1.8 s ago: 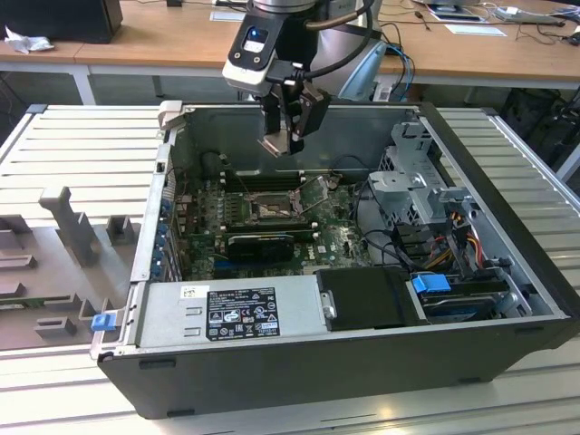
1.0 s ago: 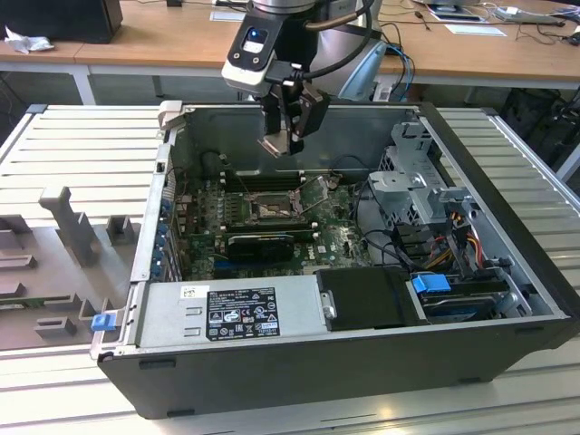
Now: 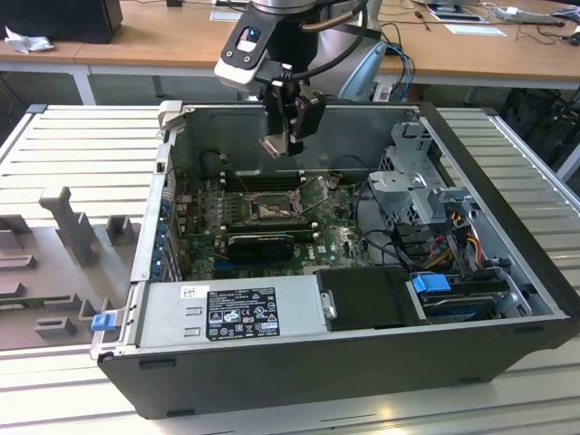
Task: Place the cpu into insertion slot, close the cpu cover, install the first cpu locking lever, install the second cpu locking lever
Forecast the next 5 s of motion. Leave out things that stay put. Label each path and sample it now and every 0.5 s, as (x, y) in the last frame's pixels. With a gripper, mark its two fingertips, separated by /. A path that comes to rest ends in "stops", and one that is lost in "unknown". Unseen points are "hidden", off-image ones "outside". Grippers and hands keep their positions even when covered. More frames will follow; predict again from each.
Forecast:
silver square CPU: (282, 143) (282, 144) (282, 144) (282, 145) (283, 146) (284, 149) (284, 152) (284, 156) (283, 160) (283, 165) (282, 170)
gripper: (292, 154)/(277, 137) (292, 155)/(278, 137) (292, 155)/(279, 137) (291, 156)/(279, 137) (291, 157)/(279, 139) (290, 160)/(281, 141) (289, 163)/(283, 144) (288, 167)/(283, 147) (288, 172)/(282, 152) (286, 177)/(281, 157) (286, 181)/(281, 162)

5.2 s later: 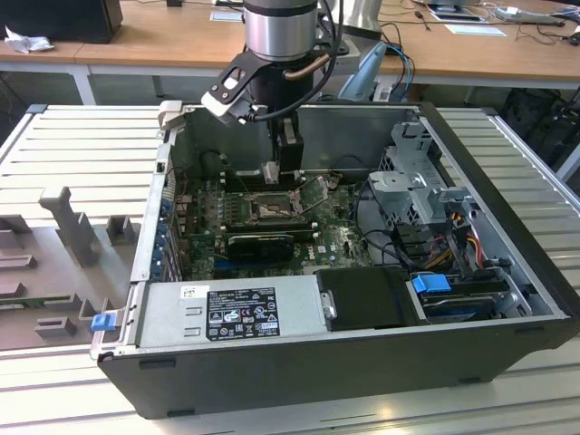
silver square CPU: (282, 172) (281, 175) (281, 178) (280, 181) (280, 185) (279, 188) (279, 191) (279, 196) stops
gripper: (285, 183)/(280, 164) (285, 186)/(280, 167) (284, 188)/(280, 169) (284, 193)/(279, 173) (283, 196)/(279, 176) (283, 199)/(279, 180) (283, 202)/(278, 183) (282, 206)/(278, 187) (282, 212)/(278, 192) stops

